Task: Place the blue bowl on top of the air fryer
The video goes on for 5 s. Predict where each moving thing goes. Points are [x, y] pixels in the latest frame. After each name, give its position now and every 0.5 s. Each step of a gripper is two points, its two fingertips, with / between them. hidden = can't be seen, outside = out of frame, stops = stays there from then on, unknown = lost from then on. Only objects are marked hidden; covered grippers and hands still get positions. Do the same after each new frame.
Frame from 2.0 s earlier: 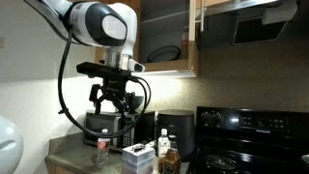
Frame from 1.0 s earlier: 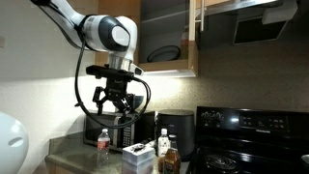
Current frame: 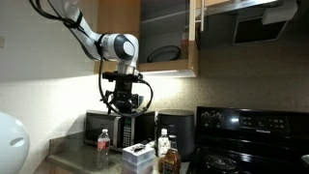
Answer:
blue bowl: [127, 103] [127, 103] [127, 103] [127, 103] [127, 103] [127, 103] [127, 103] [127, 102] [127, 101] [131, 100] [144, 100]
gripper: [130, 117]/[111, 115] [136, 105]/[120, 104] [139, 102]/[125, 101] [135, 96]/[123, 94] [138, 96]/[127, 94] [135, 94]/[125, 90] [131, 100]/[124, 95] [131, 101]/[127, 98] [137, 97]/[136, 97] [142, 94]/[141, 94] [151, 93]/[151, 93]

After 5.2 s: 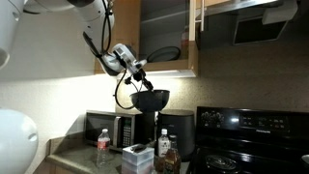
blue bowl: [150, 100] [162, 100] [159, 103] [158, 103] [162, 103] [166, 103] [171, 103] [176, 103] stops
gripper: [156, 94]/[155, 94] [161, 94]/[161, 94] [159, 100]/[159, 99] [160, 99]/[160, 98] [164, 99]/[164, 99] [164, 99]/[164, 99] [171, 99]/[171, 99] [177, 101]/[177, 100] [179, 100]/[179, 100] [179, 100]/[179, 99] [180, 98]/[179, 95]

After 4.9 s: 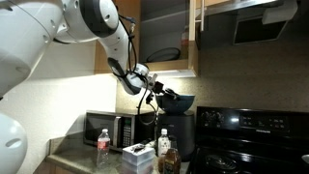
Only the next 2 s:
gripper: [180, 99]/[179, 96] [176, 92]/[175, 87] [168, 85]/[168, 80] [156, 88]/[156, 84] [149, 85]/[149, 83]

